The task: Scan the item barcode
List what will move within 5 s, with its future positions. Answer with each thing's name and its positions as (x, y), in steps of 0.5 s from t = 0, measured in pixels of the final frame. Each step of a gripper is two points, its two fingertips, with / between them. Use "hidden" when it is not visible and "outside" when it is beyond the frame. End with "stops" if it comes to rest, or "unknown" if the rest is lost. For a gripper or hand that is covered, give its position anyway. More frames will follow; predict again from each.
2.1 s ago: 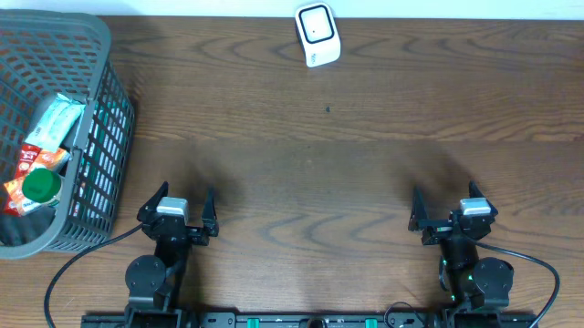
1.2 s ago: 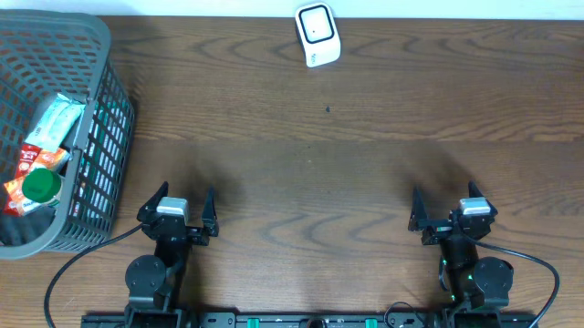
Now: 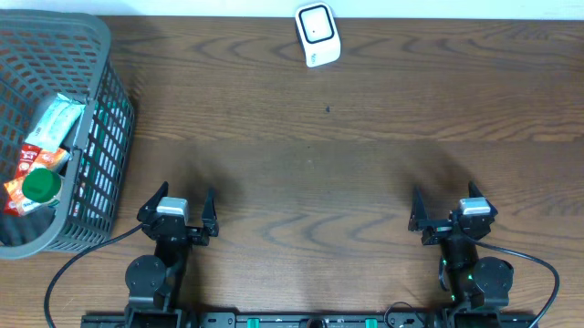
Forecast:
robot's left gripper: (169, 184)/(210, 188) (169, 184)/(210, 188) (169, 184)/(210, 188) (169, 184)/(210, 188) (169, 184)/(210, 188) (169, 184)/(210, 188) (160, 195)/(205, 199) (103, 120)/(171, 116) (60, 91)/(116, 69) outside (1, 186)/(39, 151)

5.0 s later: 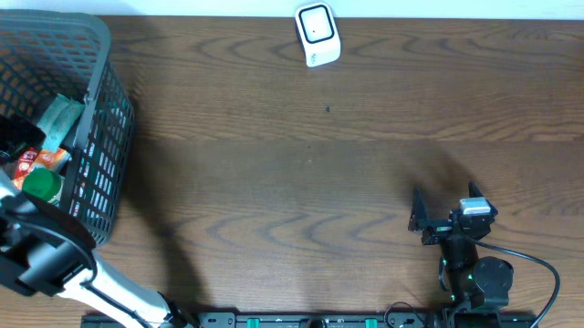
white jar with green lid: (44, 187) (44, 187) (44, 187) (44, 187) (43, 188) (45, 187) (48, 179) (51, 171) (52, 169) (53, 172) (56, 177)
robot's left gripper: (1, 186)/(39, 151) (24, 188)/(62, 157) (26, 188)/(63, 158) (10, 179)/(44, 144) (31, 204)/(60, 167) (41, 200)/(65, 169) (47, 189)/(75, 157) (41, 185)/(68, 154) (31, 156)/(38, 148) (40, 156)/(50, 146) (43, 173)/(57, 159)

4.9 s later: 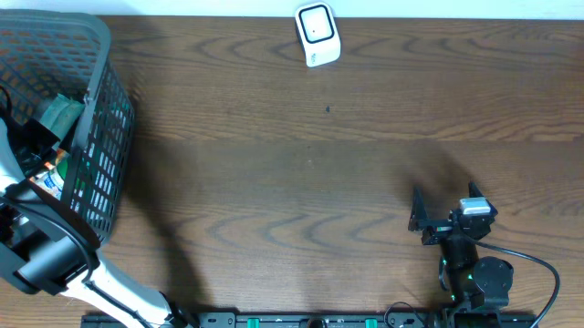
white jar with green lid: (56, 177) (56, 177) (56, 177) (56, 177) (54, 179) (54, 179) (54, 179) (36, 151) (5, 105) (134, 130) (237, 157)
robot's left gripper: (50, 168)/(54, 164) (46, 182)/(74, 150) (67, 183)/(96, 155) (44, 195)/(76, 167) (25, 192)/(60, 159) (39, 190)/(73, 157) (47, 193)/(77, 165) (36, 182)/(65, 152) outside/(14, 99) (94, 136)/(143, 119) (219, 163)/(263, 163)

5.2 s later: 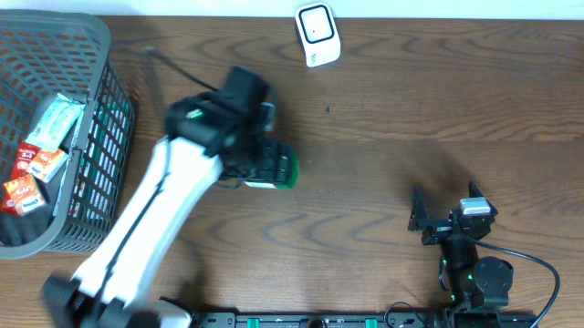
white jar with green lid: (271, 169) (287, 175) (302, 182) (314, 189) (307, 196) (294, 204) (283, 213) stops
robot's left gripper: (246, 172)/(287, 175) (295, 176)/(331, 183) (299, 170)/(339, 181) (303, 168)/(342, 183) (290, 177)/(329, 194) (278, 185)/(317, 204) (265, 198)/(304, 219) (254, 210)/(292, 232) (246, 195)/(287, 216) (279, 187)/(323, 205) (283, 195)/(321, 207)

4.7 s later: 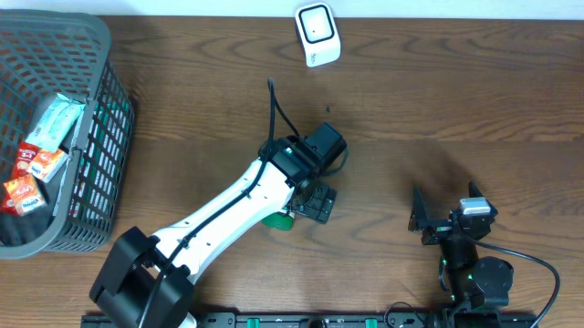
white jar with green lid: (280, 210) (283, 210) (281, 209) (279, 208) (273, 207) (267, 207) (259, 206) (251, 205) (246, 205) (243, 205) (240, 204)
robot's left gripper: (281, 196)/(321, 211) (276, 196)/(313, 208) (263, 193)/(300, 205) (254, 188)/(291, 199) (249, 190)/(285, 202) (241, 190)/(277, 200) (234, 193)/(266, 202) (230, 198)/(262, 206) (227, 198)/(258, 205) (224, 197)/(256, 204) (220, 195)/(252, 202)

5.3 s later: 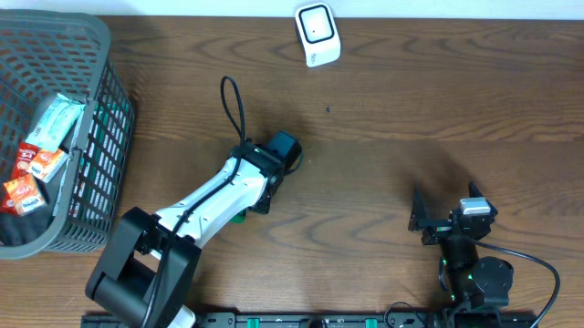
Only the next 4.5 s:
white jar with green lid: (236, 202) (235, 202) (235, 202) hidden hidden hidden (243, 192) (258, 180) (283, 175) (313, 189)
robot's left gripper: (218, 193)/(247, 200) (213, 195)/(248, 203) (209, 196)/(244, 205) (206, 191)/(241, 200) (198, 194)/(232, 201) (199, 195)/(228, 201) (222, 183)/(255, 184) (237, 170)/(267, 170) (275, 162)/(305, 160) (305, 184)/(334, 188)

